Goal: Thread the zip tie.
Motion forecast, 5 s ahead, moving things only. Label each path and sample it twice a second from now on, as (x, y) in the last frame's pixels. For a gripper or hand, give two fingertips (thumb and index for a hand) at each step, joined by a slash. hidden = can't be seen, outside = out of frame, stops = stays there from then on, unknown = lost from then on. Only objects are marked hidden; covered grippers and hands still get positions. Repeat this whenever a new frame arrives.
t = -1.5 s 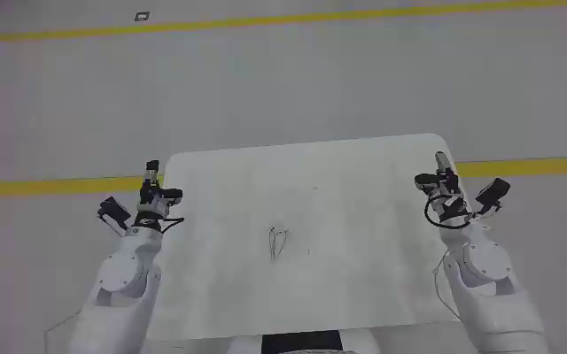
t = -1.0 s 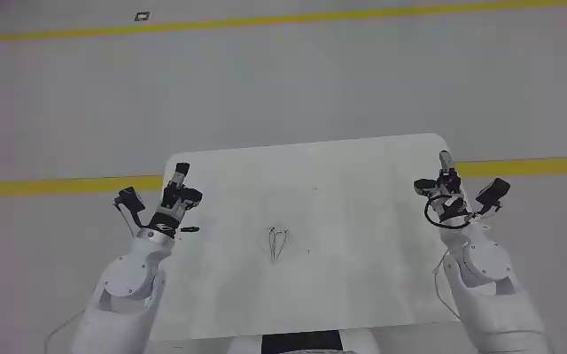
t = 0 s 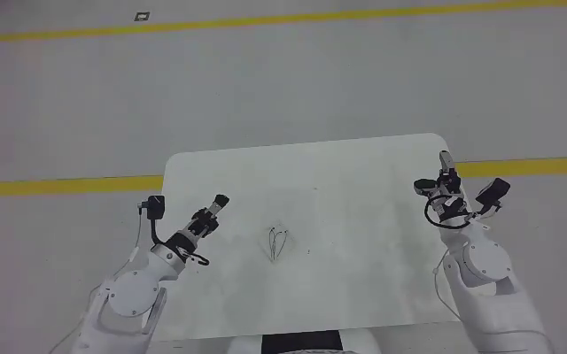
robot's left gripper: (209, 217)/(224, 197) (218, 216)/(241, 200) (224, 217)/(258, 205) (238, 224)/(284, 229) (242, 227)/(288, 236) (248, 227)/(295, 242) (247, 229)/(293, 244) (249, 228)/(294, 242) stops

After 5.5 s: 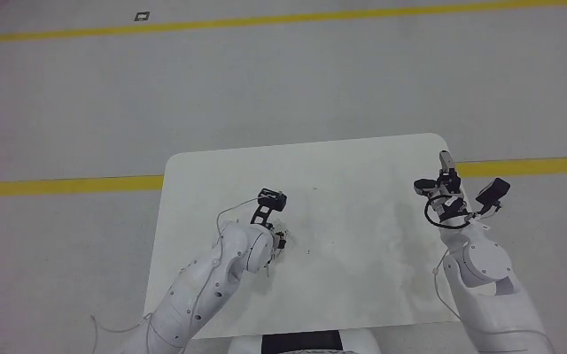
black zip tie: (283, 245) (283, 245) hidden hidden hidden hidden hidden hidden hidden (269, 249) (267, 247)
robot's left gripper: (266, 231)/(282, 237) (264, 236)/(283, 243) (268, 237)/(288, 246) (273, 239)/(287, 245) (273, 240)/(286, 246) (277, 241)/(285, 244) (277, 242)/(283, 245) (279, 244)/(280, 244) (276, 241)/(277, 241) (272, 237)/(273, 237) (273, 236)/(273, 236)

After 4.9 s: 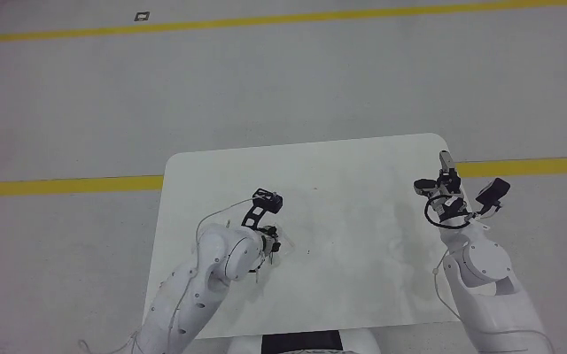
black zip tie: (269, 249) (263, 244) (261, 253) (266, 255) (262, 254) (255, 249) (251, 243) (247, 244) (245, 246) (248, 249) (248, 250)
robot's left gripper: (273, 236)/(273, 236) (263, 238)/(264, 239) (267, 251)/(268, 251) (273, 253)/(273, 253) (266, 248)/(267, 248) (259, 245)/(259, 245) (254, 236)/(255, 236) (247, 237)/(247, 237) (250, 242)/(250, 242) stops
robot's right gripper: (446, 149)/(421, 181) (446, 149)/(421, 181) (446, 149)/(421, 181) (446, 149)/(421, 181) (446, 149)/(421, 181) (446, 149)/(421, 181) (398, 153)/(376, 184) (337, 158)/(328, 193) (322, 167)/(315, 202) (285, 185)/(285, 223) (283, 194)/(285, 231)

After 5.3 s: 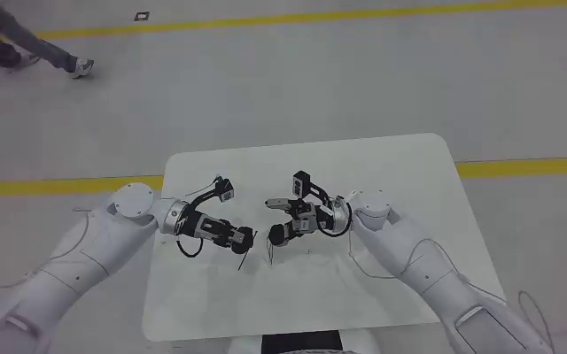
black zip tie: (248, 250) (250, 247) (253, 242) (253, 242) (253, 242) (253, 242) (253, 242) (256, 241) (259, 235) (261, 223) (260, 198)
robot's left gripper: (253, 243)/(253, 243) (257, 237)/(257, 236) (257, 236)/(258, 236) (257, 236)/(258, 236) (257, 236)/(258, 236) (257, 236)/(258, 236) (257, 236)/(258, 236) (257, 236)/(258, 236) (250, 236)/(256, 232) (249, 237)/(257, 232) (256, 211)/(257, 201)
robot's right gripper: (268, 200)/(271, 239) (268, 201)/(270, 239) (266, 201)/(269, 238) (263, 210)/(265, 234) (259, 220)/(260, 229) (258, 222)/(258, 225) (258, 222)/(258, 223) (259, 221)/(259, 222) (262, 217)/(262, 218) (266, 207)/(265, 208) (272, 181)/(272, 181)

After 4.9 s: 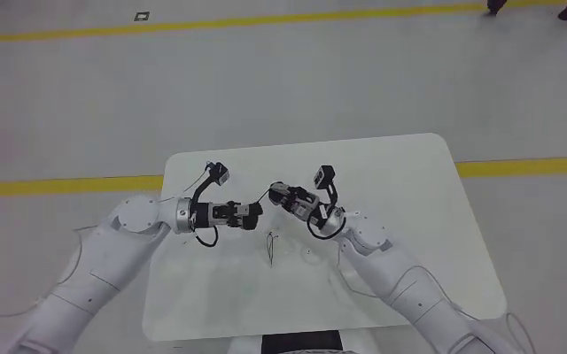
robot's left gripper: (256, 218)/(260, 209) (255, 211)/(256, 200) (256, 207)/(257, 194) (258, 206)/(258, 192) (261, 200)/(256, 183) (260, 201)/(258, 184) (261, 201)/(260, 184) (261, 200)/(260, 184) (264, 200)/(263, 187) stops

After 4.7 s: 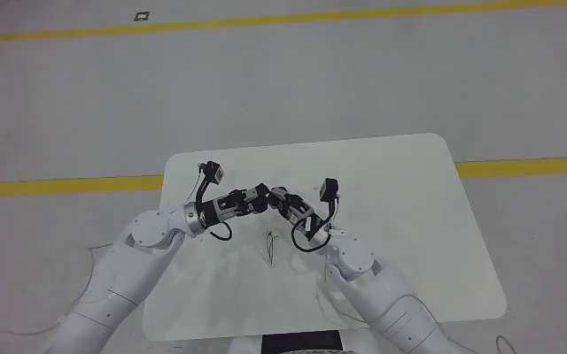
black zip tie: (257, 197) (256, 198) (256, 198) (257, 197) (258, 196) (258, 196) (254, 196) (243, 208) (234, 219) (237, 226) (237, 228)
robot's left gripper: (266, 199)/(266, 188) (265, 197)/(265, 187) (266, 197)/(265, 187) (266, 196)/(265, 188) (267, 195)/(267, 190) (267, 193)/(267, 193) (263, 194)/(263, 194) (255, 196)/(255, 195) (243, 217)/(242, 217) (247, 227)/(247, 227) (247, 229)/(247, 229)
robot's right gripper: (271, 189)/(271, 189) (268, 191)/(268, 191) (269, 192)/(269, 192) (271, 190)/(271, 191) (271, 189)/(271, 190) (272, 188)/(272, 188) (289, 177)/(279, 197) (298, 179)/(281, 207) (272, 207)/(267, 229) (268, 217)/(263, 238) (269, 214)/(264, 234)

